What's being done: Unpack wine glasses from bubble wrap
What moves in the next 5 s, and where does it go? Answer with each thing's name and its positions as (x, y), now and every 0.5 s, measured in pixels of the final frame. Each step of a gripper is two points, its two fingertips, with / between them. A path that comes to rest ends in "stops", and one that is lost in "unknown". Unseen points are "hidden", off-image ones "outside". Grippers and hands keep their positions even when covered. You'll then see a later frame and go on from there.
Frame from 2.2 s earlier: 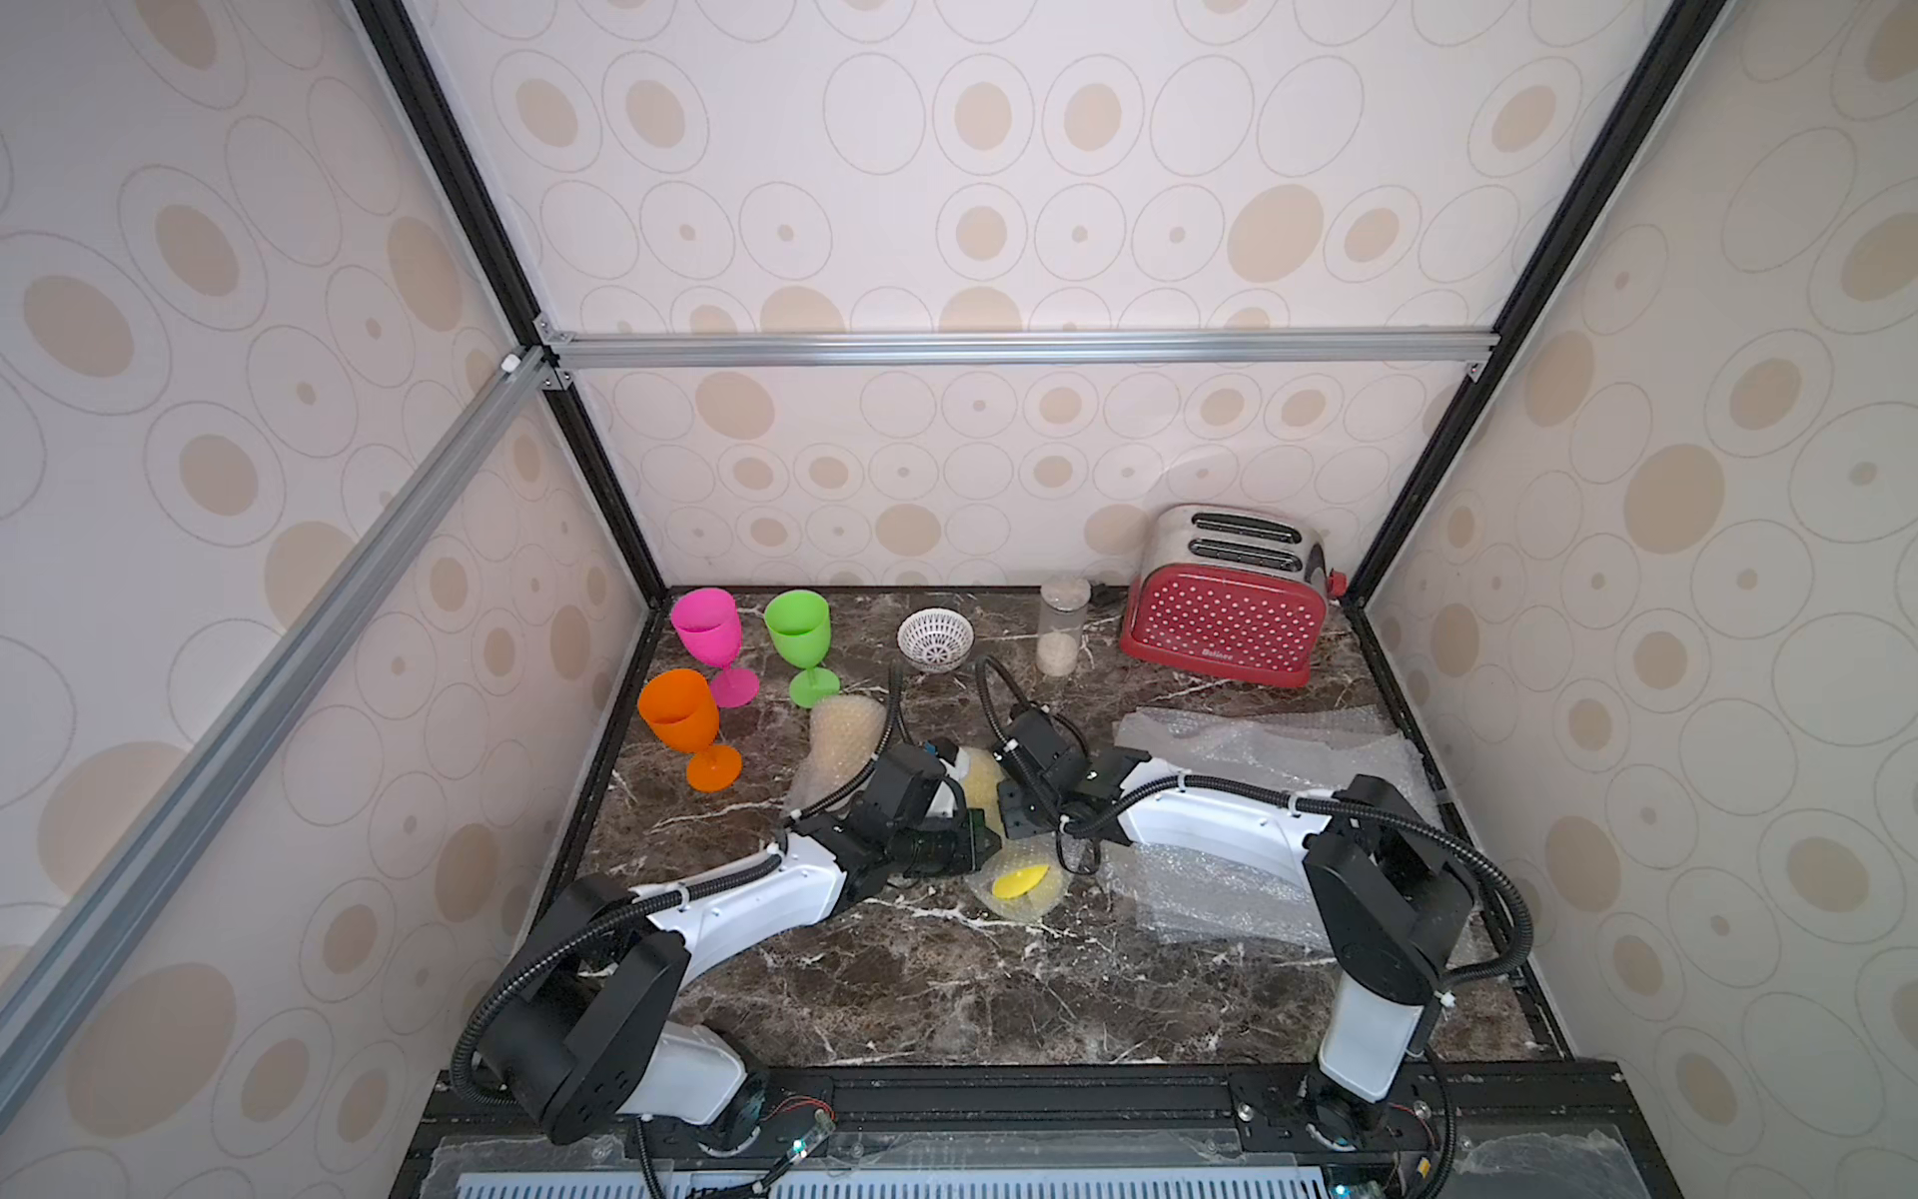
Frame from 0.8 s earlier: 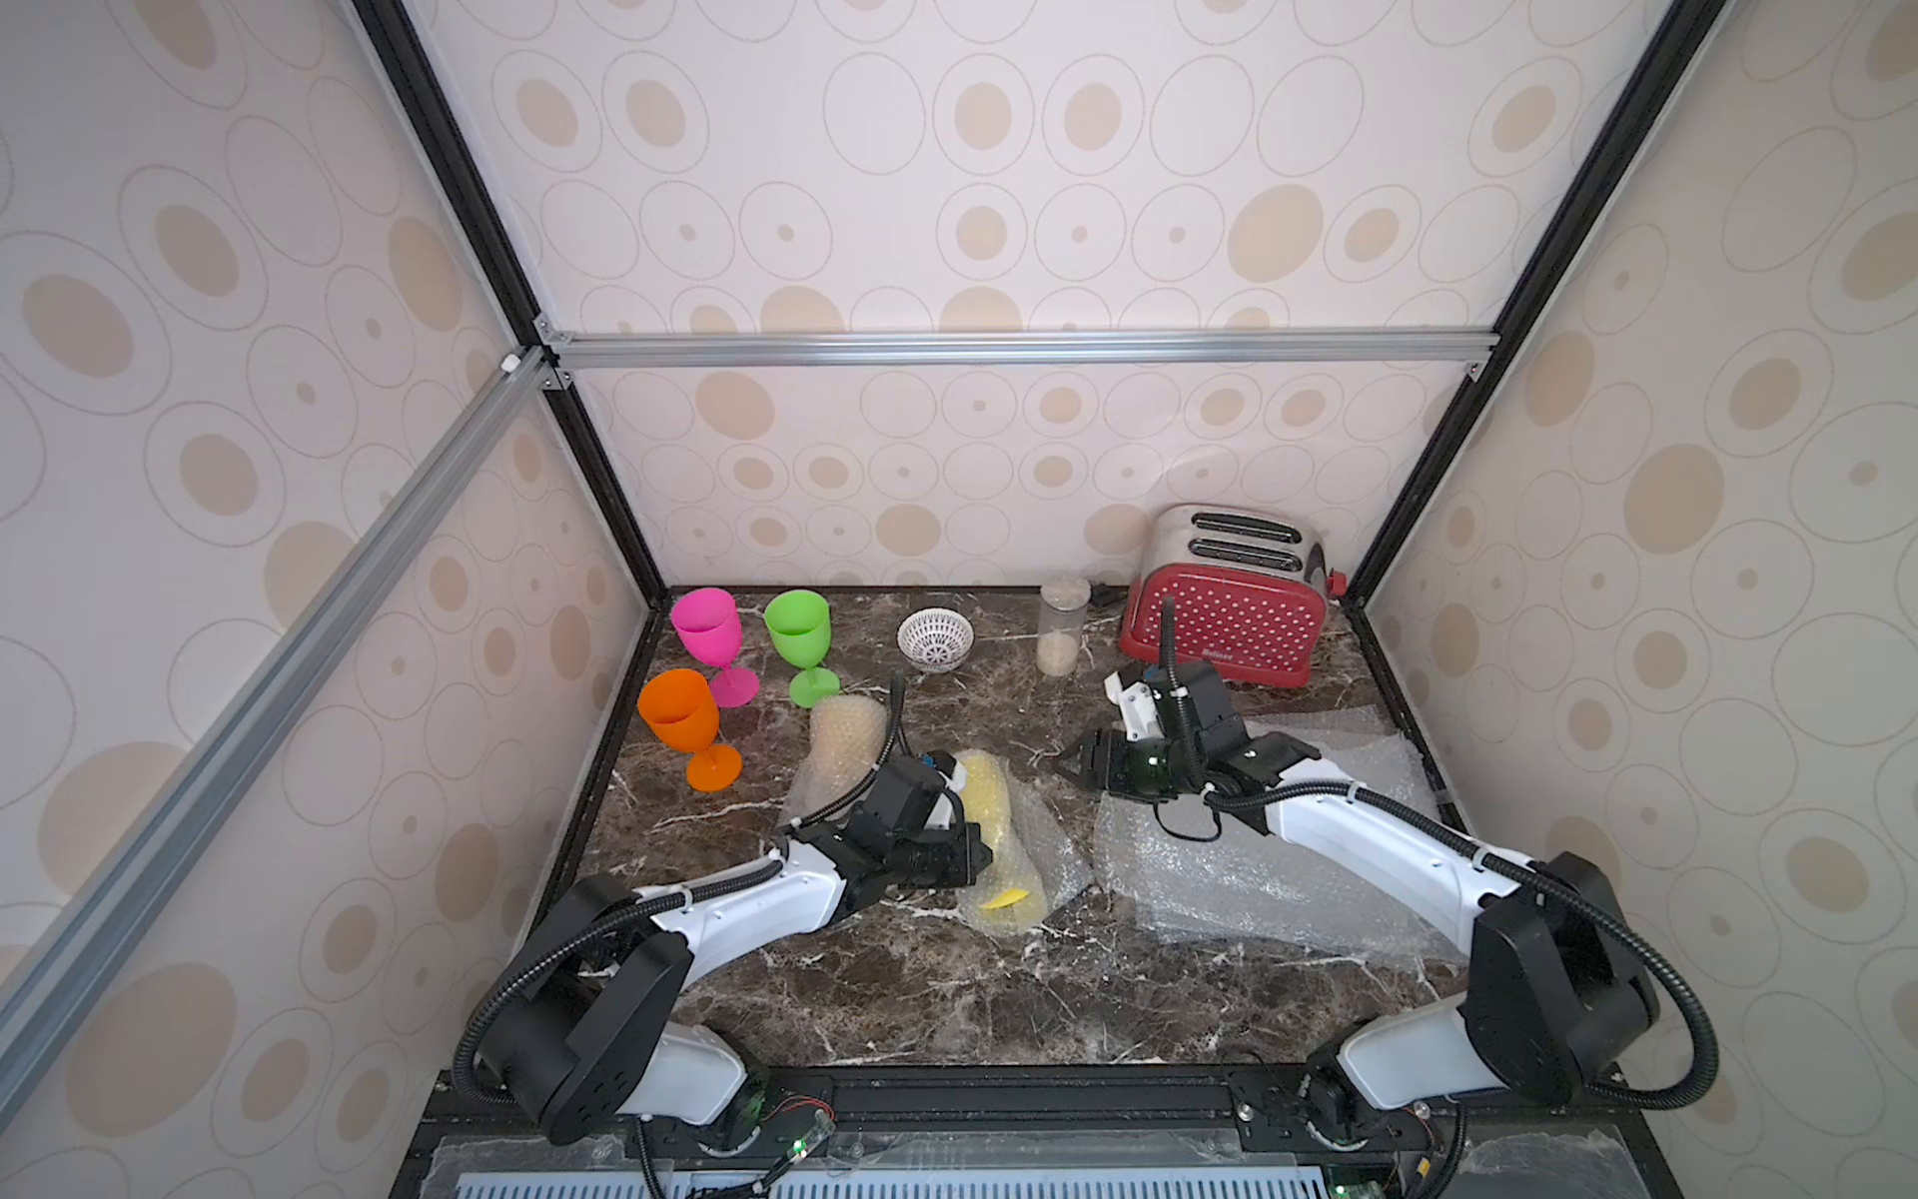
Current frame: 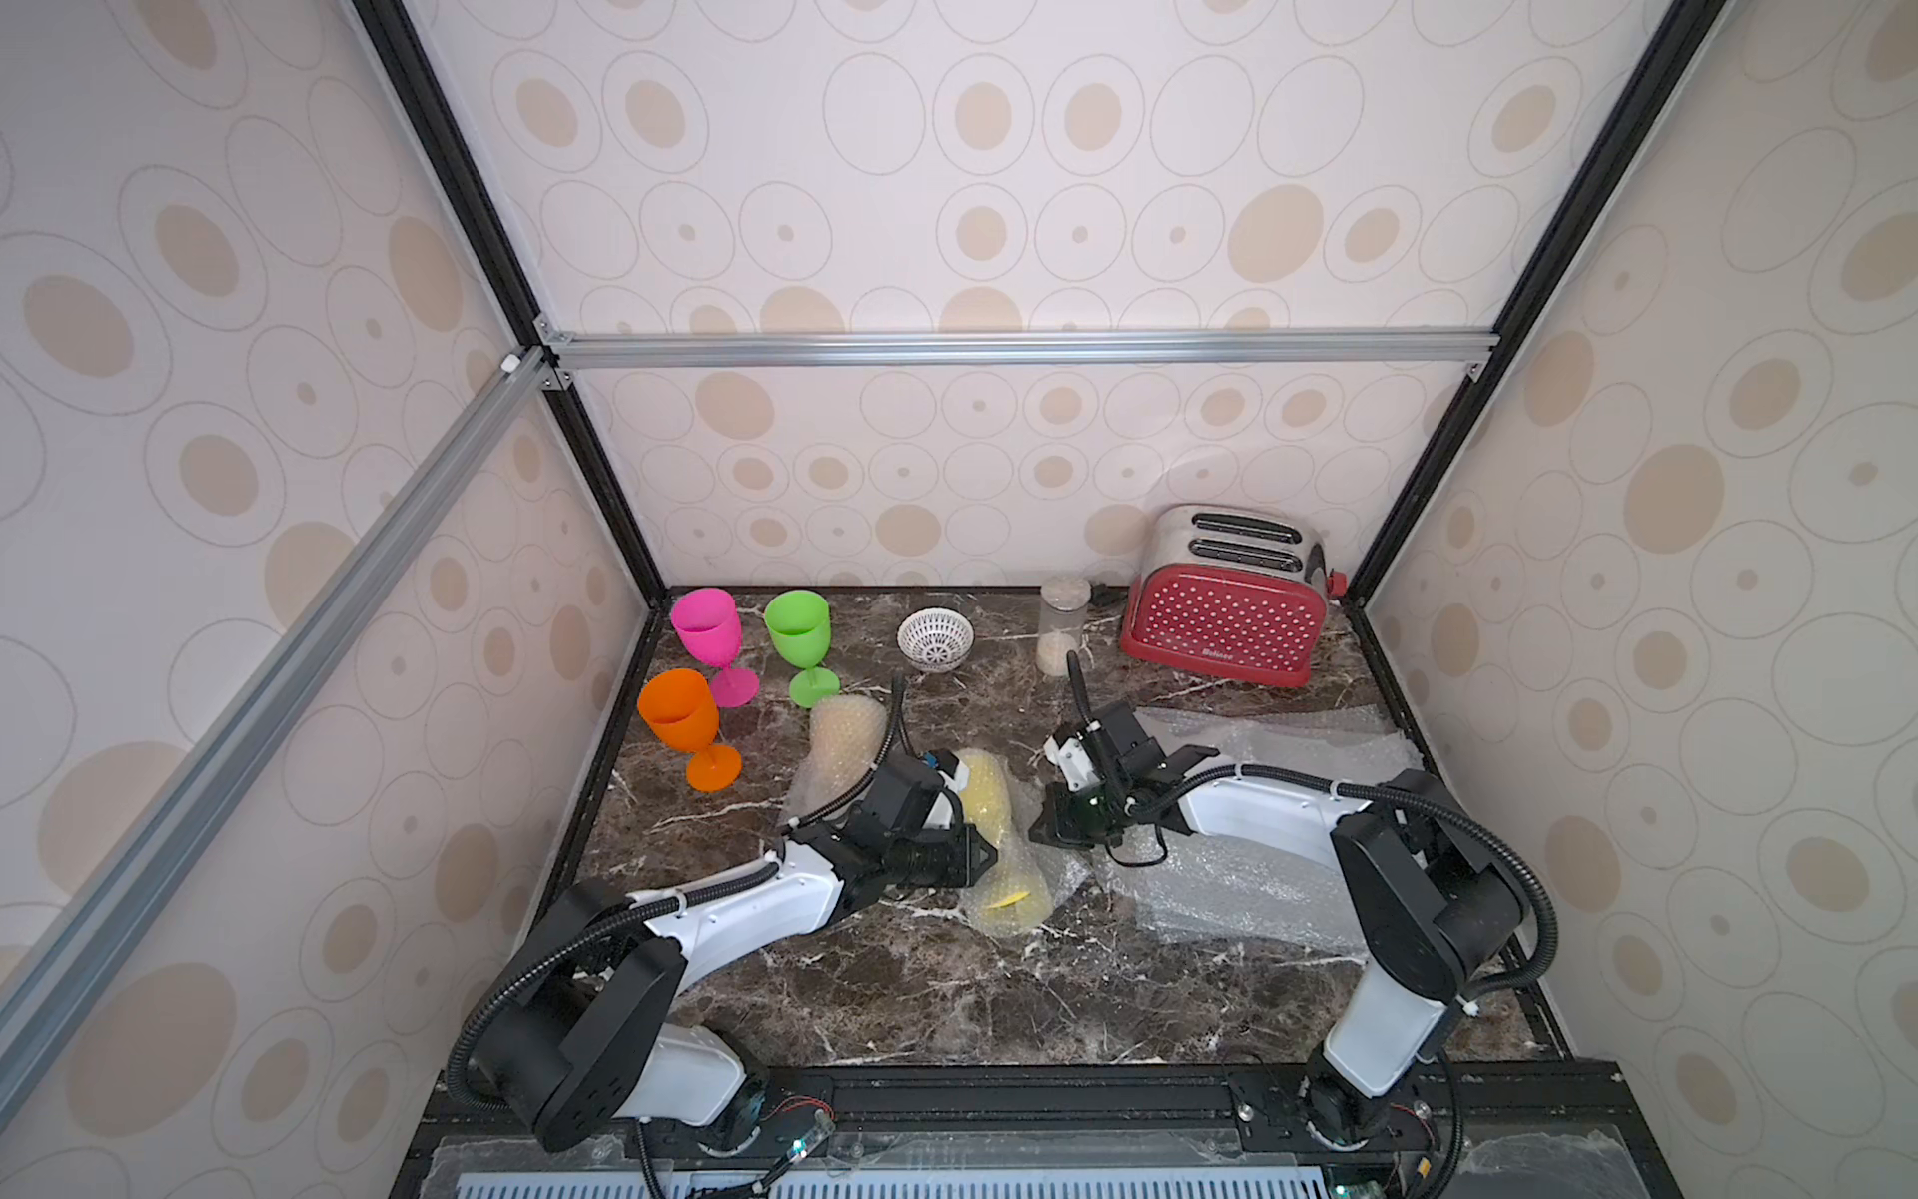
yellow wine glass: (995, 827) (993, 824) (988, 821) (980, 827) (974, 838) (970, 840) (967, 836) (959, 833) (956, 837) (936, 843) (933, 846)
left gripper: (998, 851)/(998, 860) (1000, 833)/(1000, 845) (1002, 819)/(1001, 835) (988, 834)/(987, 846) (959, 851)/(959, 860) (950, 844)/(950, 853) (952, 823)/(952, 832) (944, 803)/(944, 812) (906, 814)/(906, 826) (884, 824)/(884, 836) (886, 824)/(886, 836)
right gripper: (1034, 827)/(1037, 839) (1024, 812)/(1027, 824) (1010, 800)/(1013, 812) (1002, 802)/(1005, 812) (1052, 816)/(1056, 825) (1080, 832)/(1083, 841) (1073, 840)/(1076, 849) (1076, 827)/(1079, 836) (1127, 842)/(1130, 852) (1118, 833)/(1123, 850) (1064, 823)/(1073, 847)

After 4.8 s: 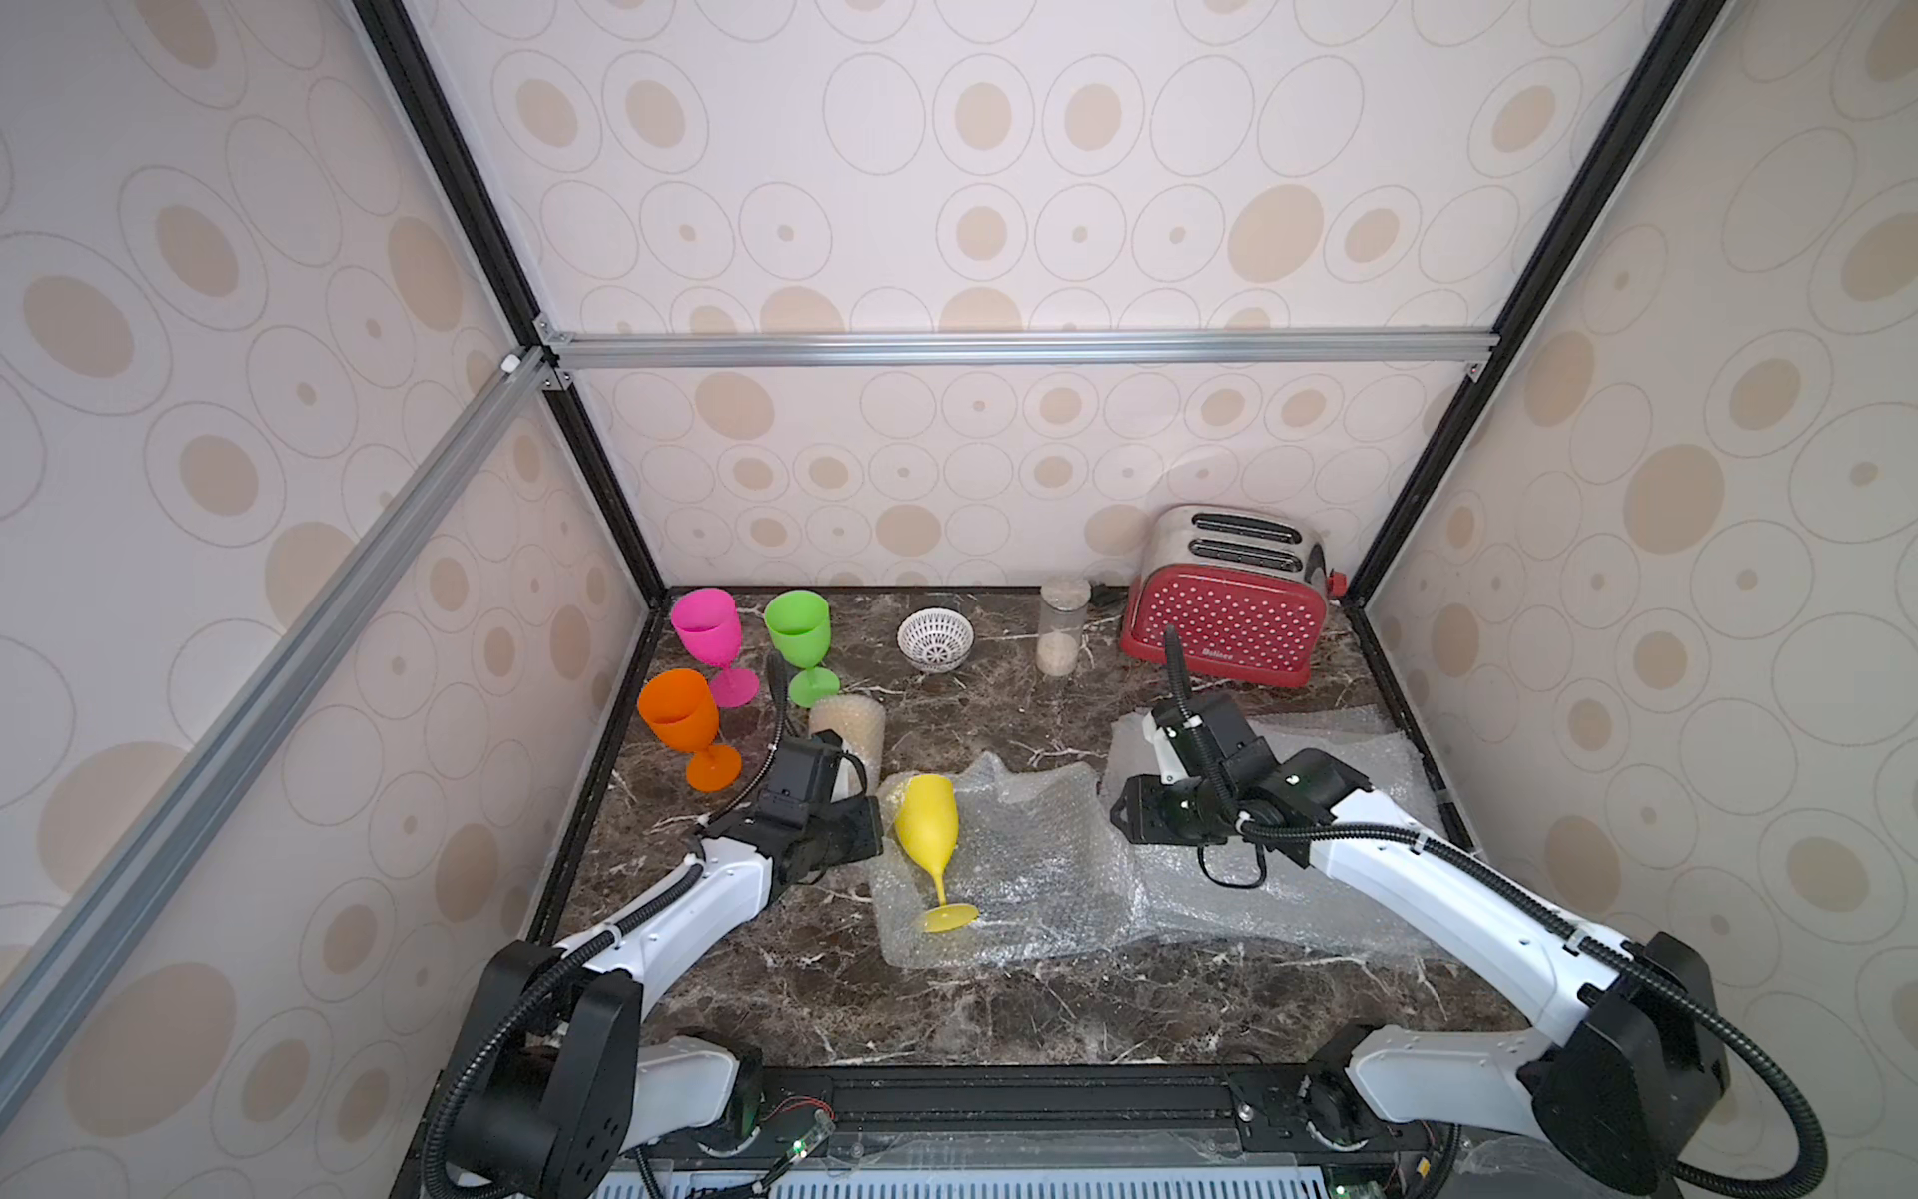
yellow wine glass: (932, 845) (934, 847) (933, 848) (944, 850) (985, 852) (1013, 824) (1012, 833) (997, 851) (996, 851) (995, 851) (988, 834)
left gripper: (884, 824)/(884, 836) (888, 824)/(888, 836) (890, 828)/(890, 840) (890, 831)/(890, 843) (887, 829)/(887, 843) (887, 810)/(884, 832) (898, 770)/(895, 797) (927, 771)/(923, 790) (943, 794)/(938, 810) (950, 806)/(944, 818) (945, 792)/(939, 804)
right gripper: (1109, 806)/(1118, 830) (998, 849)/(1007, 873) (941, 876)/(949, 896) (951, 885)/(957, 897) (997, 894)/(1003, 906) (1023, 868)/(1031, 880) (1034, 880)/(1044, 891) (1031, 896)/(1040, 905) stops

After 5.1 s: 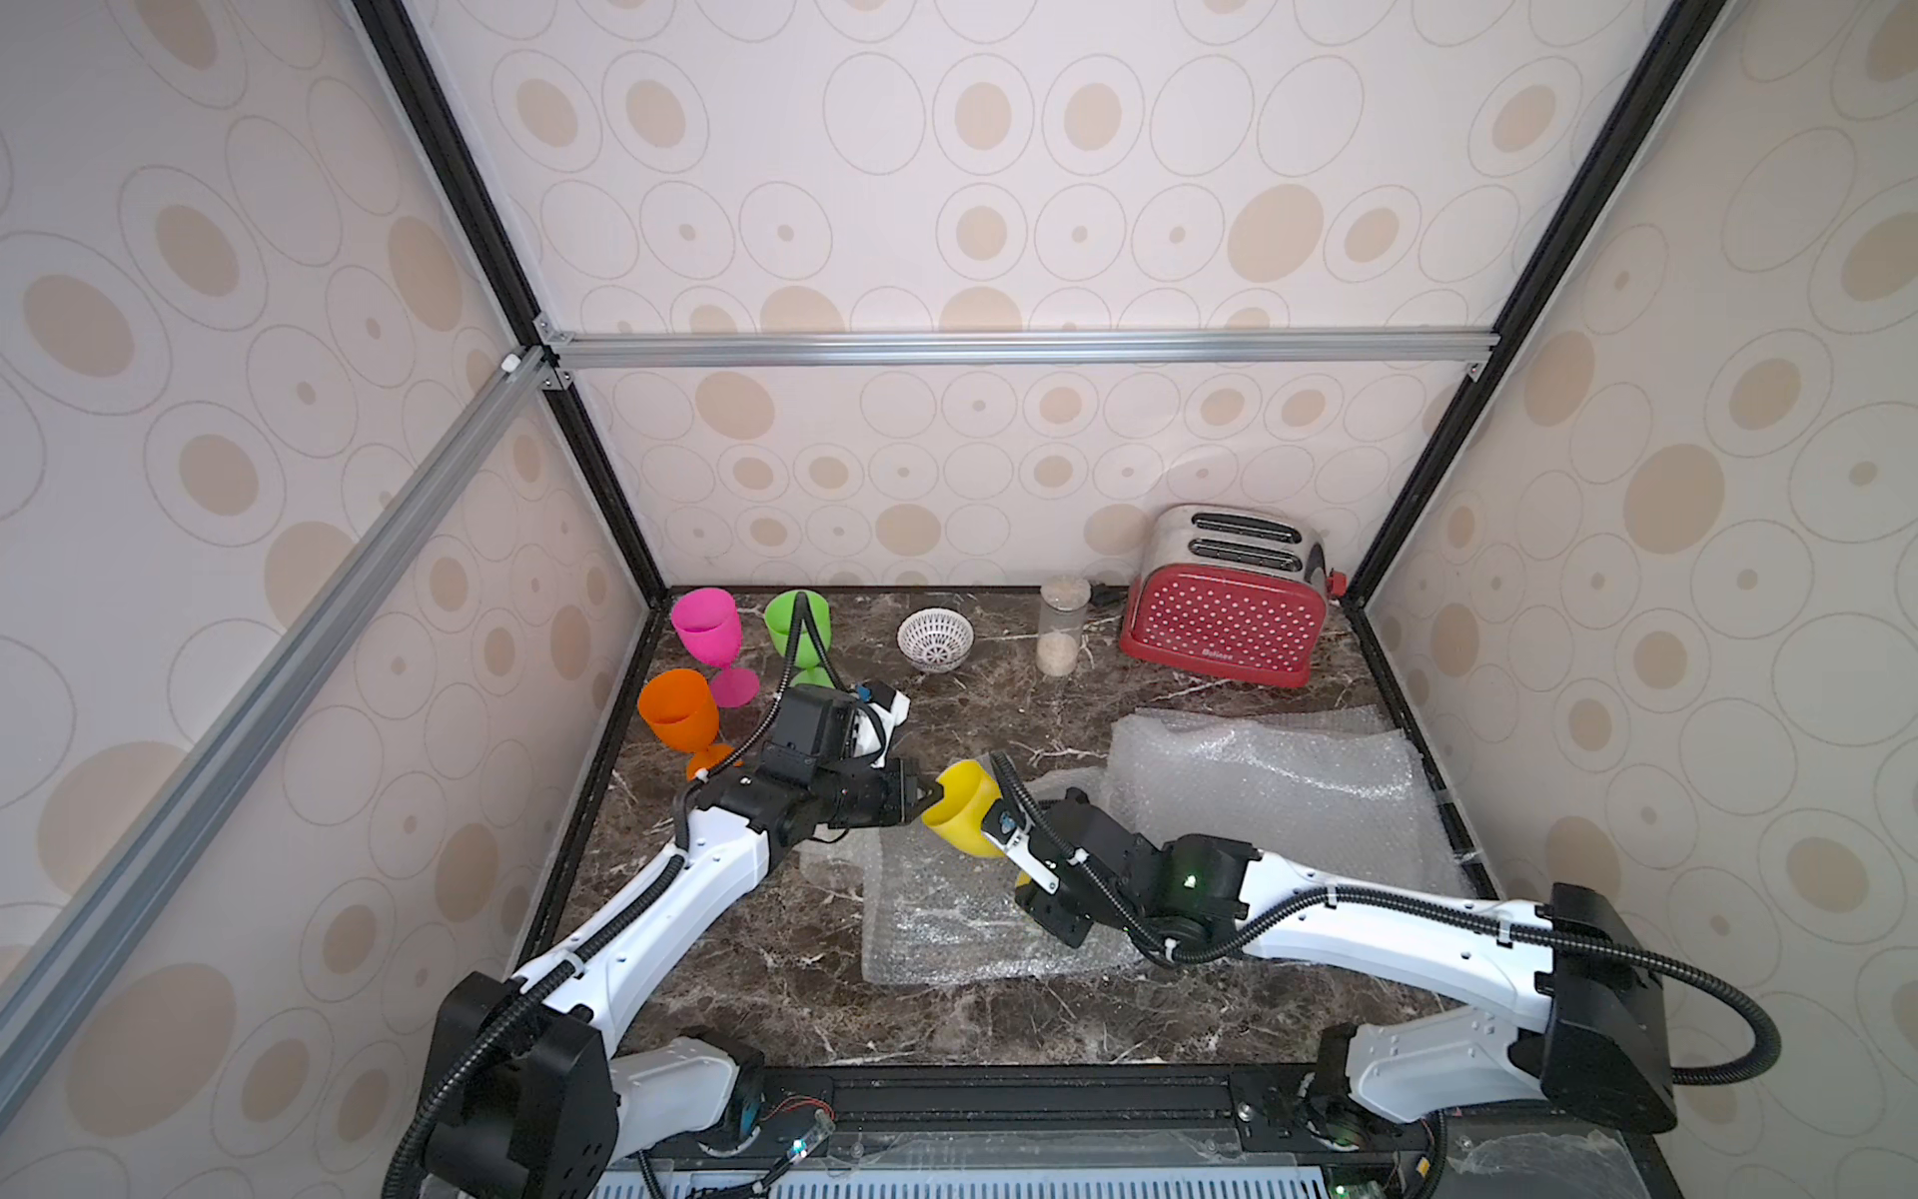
yellow wine glass: (986, 830) (977, 704) (983, 644) (1006, 675) stops
bubble wrap sheet: (1004, 878) (1004, 872) (1004, 872) (1004, 872) (1004, 872) (1004, 872) (1004, 872) (1004, 872) (1005, 871) (1010, 864) (1037, 821)
left gripper: (944, 788)/(938, 800) (932, 671)/(926, 686) (959, 605)/(953, 620) (1008, 637)/(999, 652) (1020, 638)/(1007, 654) (996, 651)/(980, 671) (941, 736)/(930, 764) (903, 837)/(894, 866) (898, 861)/(891, 882) (896, 860)/(893, 872) (901, 815)/(898, 827)
right gripper: (1016, 887)/(1034, 908) (1073, 806)/(1100, 839) (1112, 800)/(1130, 833) (1118, 810)/(1136, 842) (1118, 818)/(1135, 848) (1118, 827)/(1132, 856) (1122, 849)/(1134, 876) (1131, 873)/(1143, 899) (1124, 875)/(1133, 894) (1125, 875)/(1128, 887) (1166, 865)/(1169, 877)

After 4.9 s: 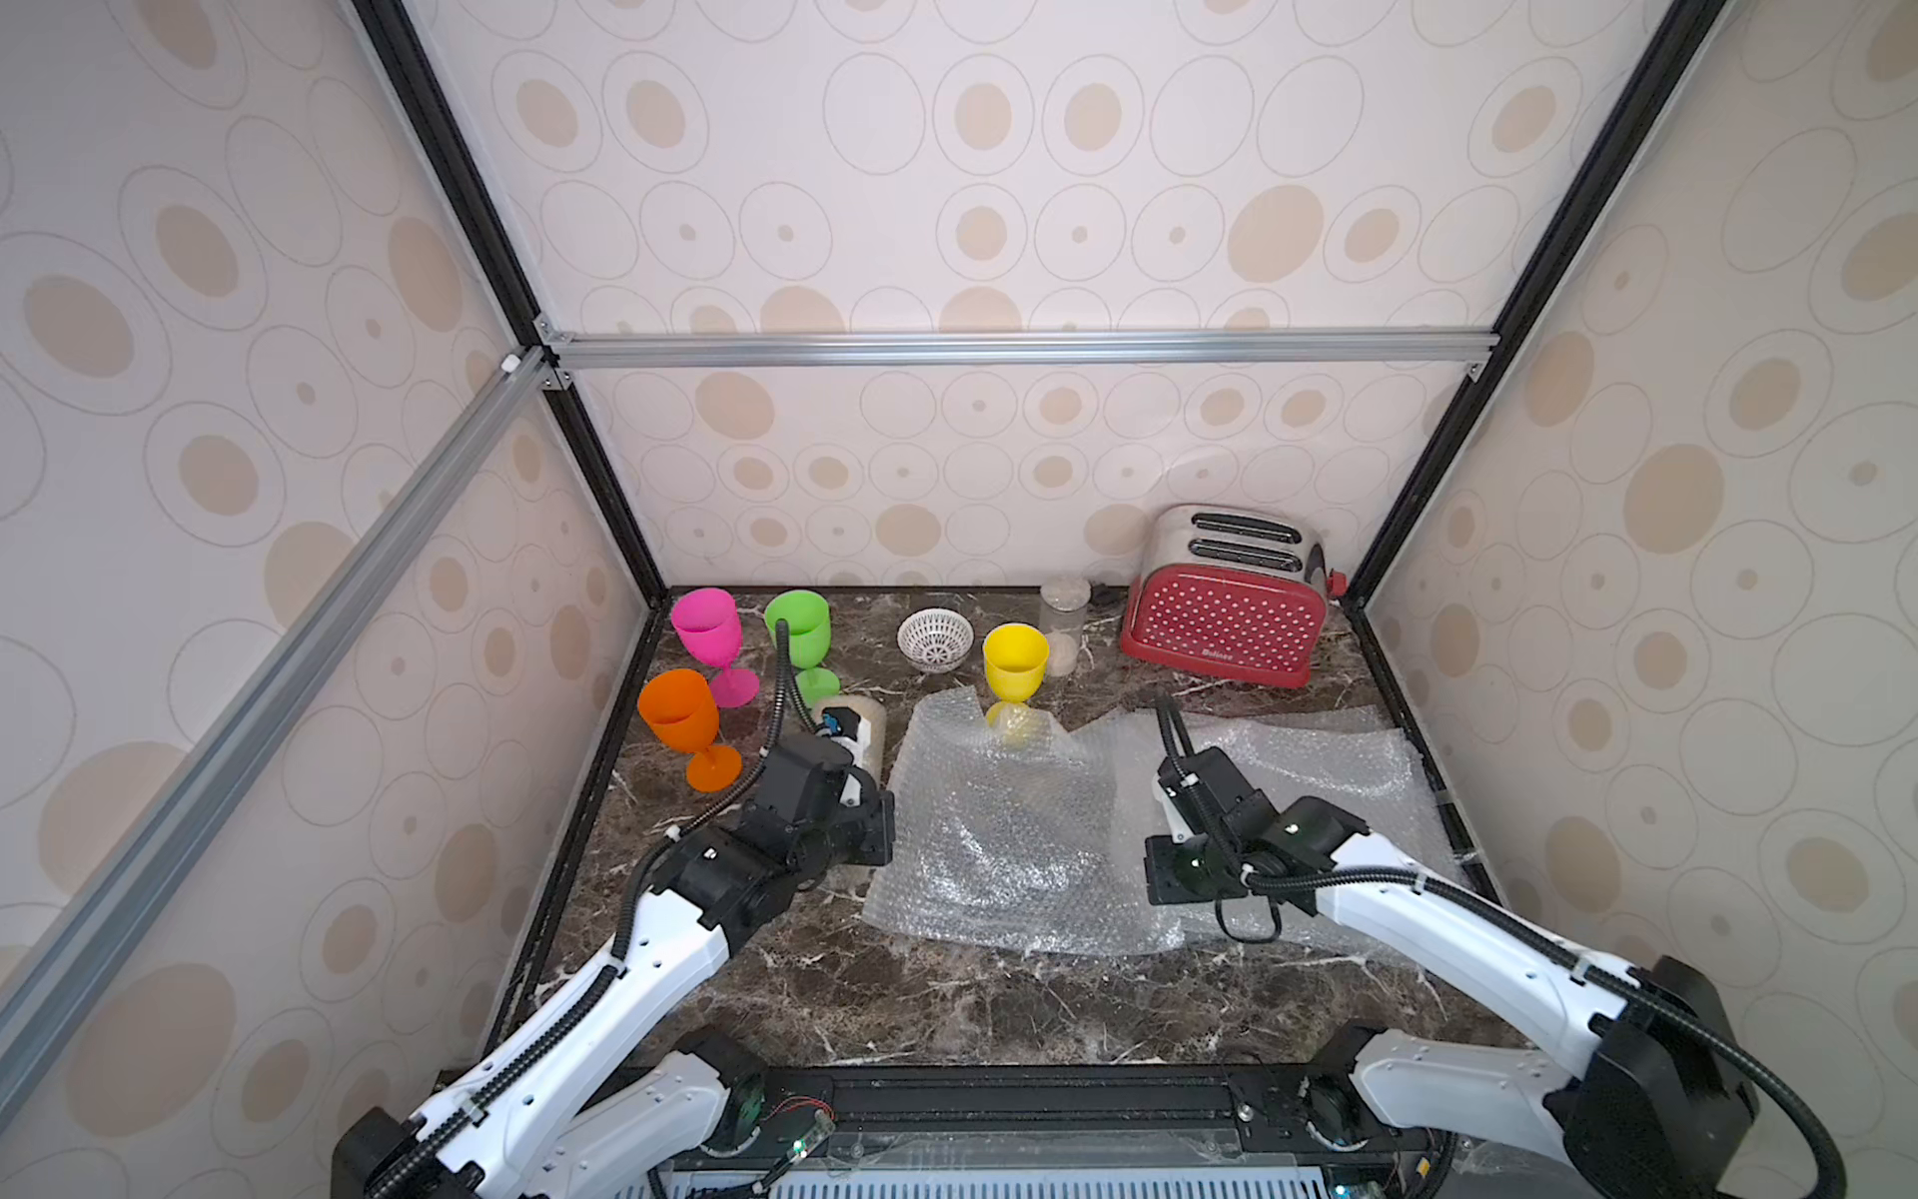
bubble wrap sheet: (1025, 830) (1093, 790) (1206, 799) (1233, 811) (1239, 825) (1249, 834) stops
pale orange wine glass: (842, 773) (842, 773) (842, 773) (842, 773) (842, 773) (842, 773) (842, 773) (842, 773) (852, 776) (897, 799) (950, 827)
bubble wrap sheet: (833, 788) (833, 788) (833, 788) (833, 788) (833, 788) (833, 788) (833, 788) (833, 788) (845, 791) (892, 815) (947, 845)
left gripper: (893, 824)/(890, 836) (944, 785)/(942, 797) (1069, 783)/(1066, 795) (1104, 786)/(1101, 799) (1116, 793)/(1110, 810) (1068, 777)/(1060, 805) (968, 769)/(961, 803) (864, 768)/(868, 798) (848, 789)/(851, 817) (891, 814)/(890, 837) (944, 839)/(938, 857)
right gripper: (1151, 872)/(1154, 884) (1229, 841)/(1233, 853) (1314, 830)/(1320, 841) (1343, 823)/(1349, 836) (1343, 817)/(1349, 834) (1322, 790)/(1330, 814) (1241, 784)/(1253, 814) (1137, 813)/(1144, 838) (1113, 821)/(1121, 845) (1092, 825)/(1100, 849) (1067, 830)/(1073, 854)

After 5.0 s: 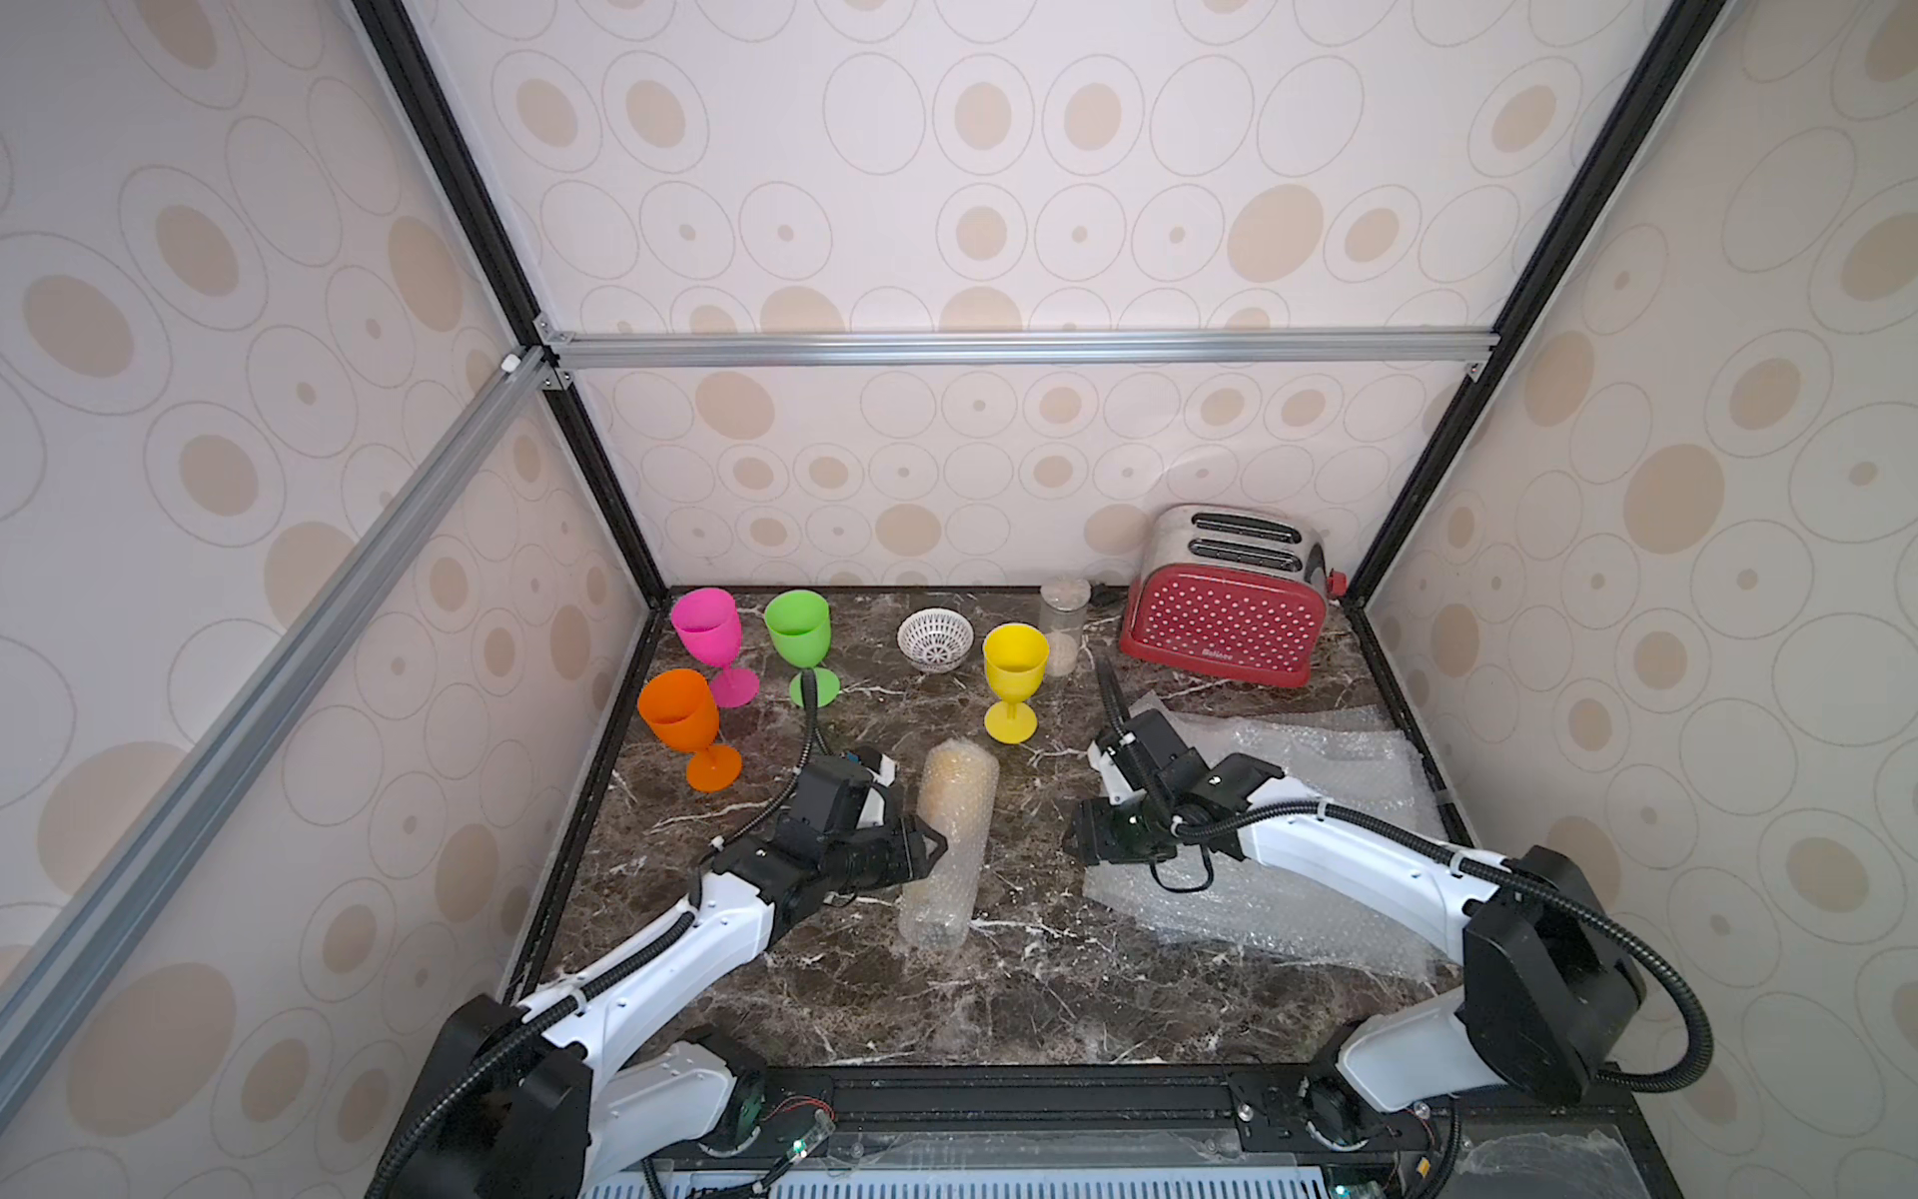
left gripper: (944, 839)/(938, 857) (900, 832)/(897, 855) (905, 841)/(903, 865) (946, 836)/(940, 859) (937, 826)/(931, 847) (928, 817)/(922, 836) (936, 827)/(930, 843) (948, 842)/(943, 856) (961, 846)/(956, 859) (974, 833)/(971, 848) (972, 830)/(969, 843)
right gripper: (1067, 830)/(1073, 854) (1044, 835)/(1053, 858) (1039, 834)/(1048, 858) (1032, 831)/(1041, 855) (1019, 834)/(1028, 858) (1006, 836)/(1015, 860) (998, 837)/(1007, 860) (990, 839)/(1000, 860) (991, 843)/(1000, 863) (1002, 852)/(1011, 871) (1002, 854)/(1011, 870)

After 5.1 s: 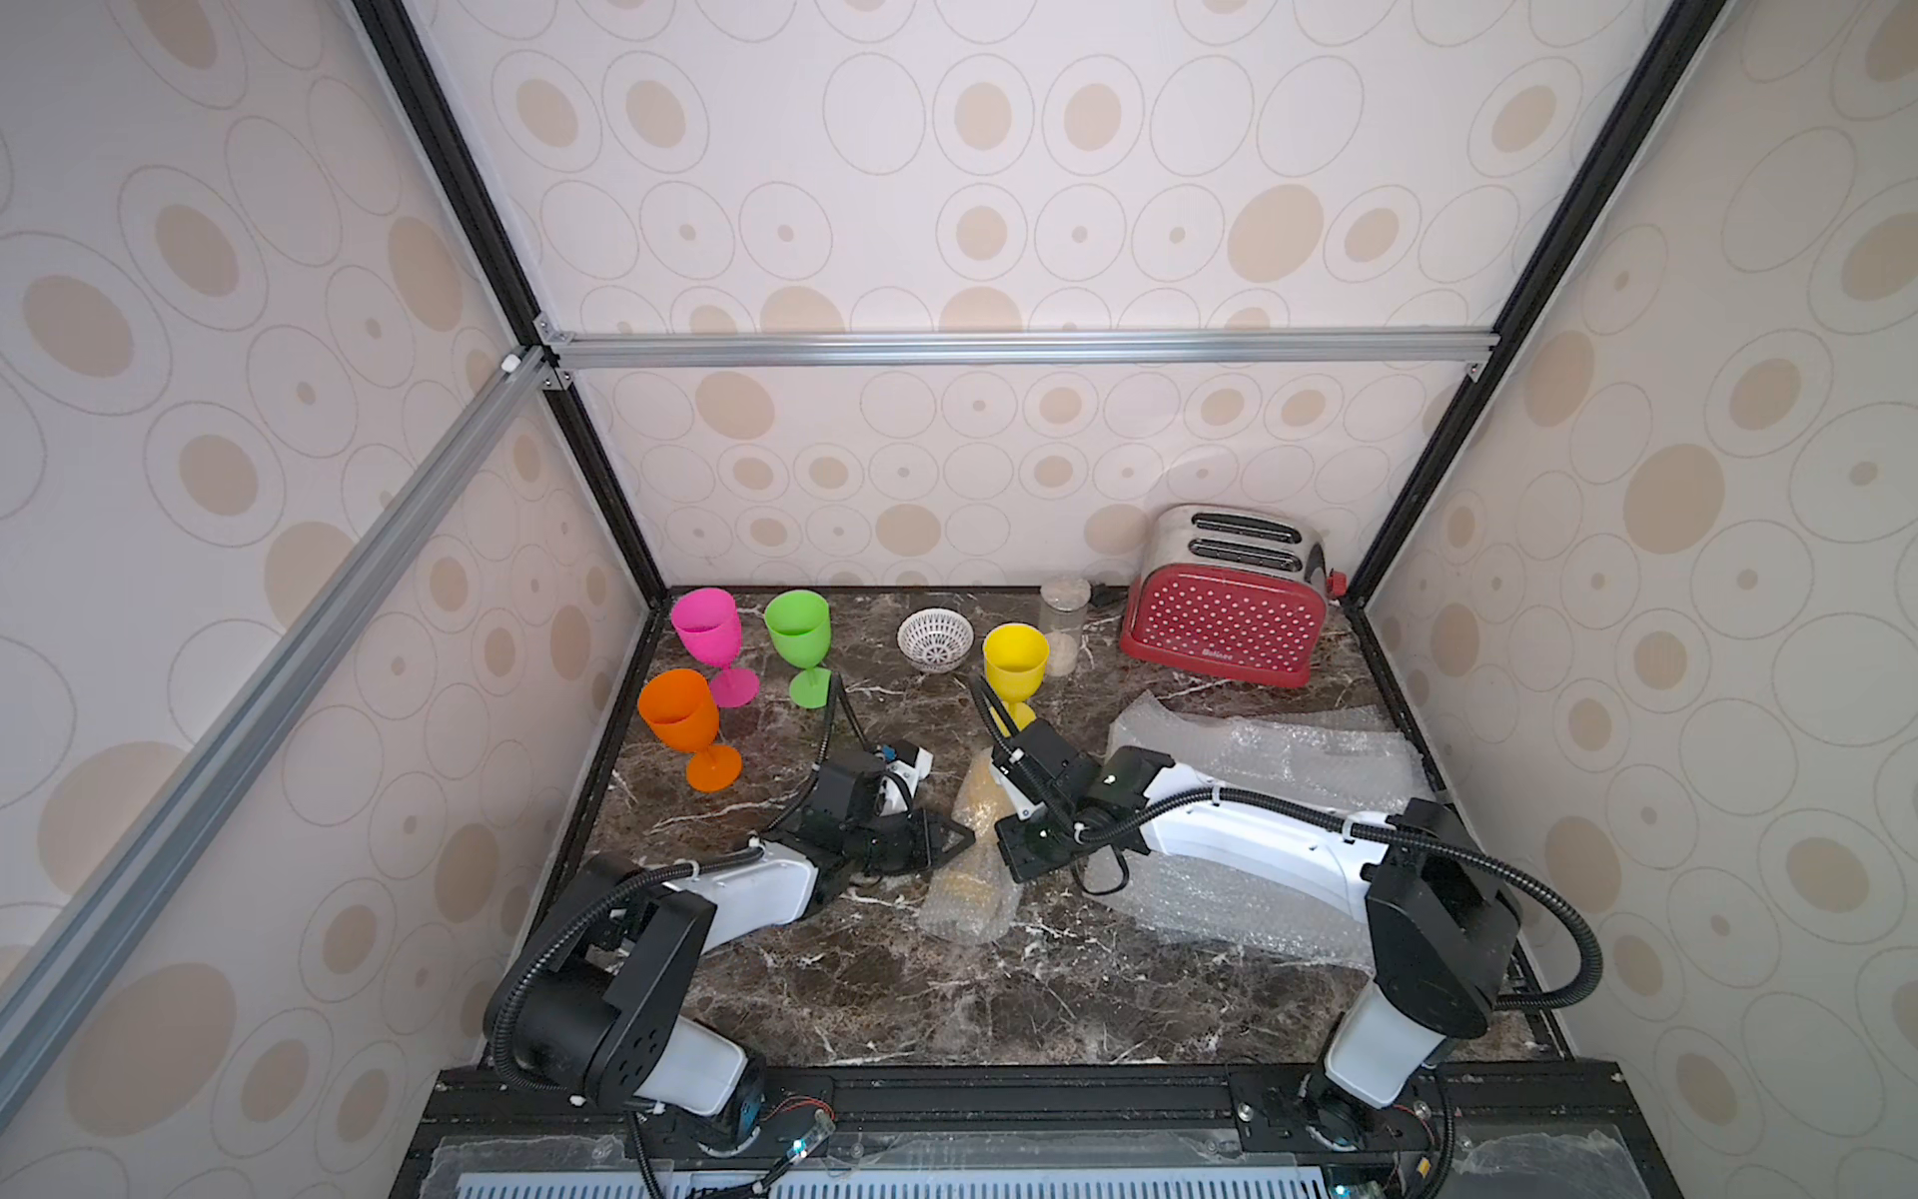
right gripper: (1001, 854)/(1010, 869) (995, 827)/(1004, 842) (983, 818)/(992, 836) (983, 818)/(992, 836) (986, 819)/(995, 836) (990, 821)/(999, 836) (991, 818)/(1000, 833) (988, 811)/(997, 824) (989, 803)/(997, 815) (1028, 800)/(1034, 812) (1064, 788)/(1073, 812)

